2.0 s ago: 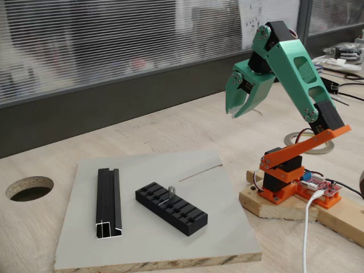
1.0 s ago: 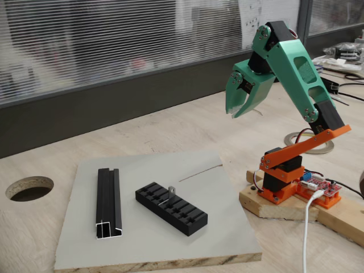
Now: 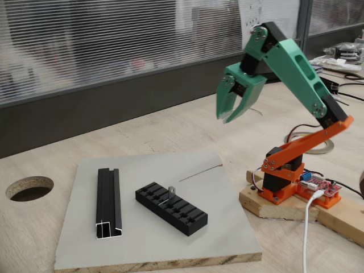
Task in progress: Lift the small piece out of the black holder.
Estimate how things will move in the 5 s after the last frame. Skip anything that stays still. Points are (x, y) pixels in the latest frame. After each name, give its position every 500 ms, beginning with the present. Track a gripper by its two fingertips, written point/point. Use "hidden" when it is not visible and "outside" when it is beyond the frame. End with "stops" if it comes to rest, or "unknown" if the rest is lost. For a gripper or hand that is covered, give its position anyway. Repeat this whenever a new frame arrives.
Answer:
gripper: (238, 131)/(234, 128) (207, 167)/(203, 165) (205, 172)/(202, 170) (186, 173)/(178, 166) (192, 182)/(179, 173) (197, 194)/(186, 185) (190, 202)/(179, 192) (189, 202)/(179, 192) (196, 194)/(186, 185) (198, 193)/(188, 185) (197, 198)/(186, 189)

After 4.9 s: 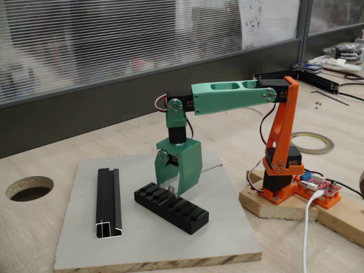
small metal bracket: (169, 196) (169, 196) (170, 197) (174, 199) (175, 200) (174, 170) (169, 128) (165, 105) stops
black slotted holder: (172, 208) (172, 208) (173, 208) (178, 211) stops
gripper: (197, 198)/(185, 190) (198, 198)/(186, 189) (198, 198)/(186, 189) (197, 197)/(195, 195) (197, 197)/(196, 196) (191, 175)/(190, 174) (186, 135)/(185, 133) (178, 112)/(178, 110) stops

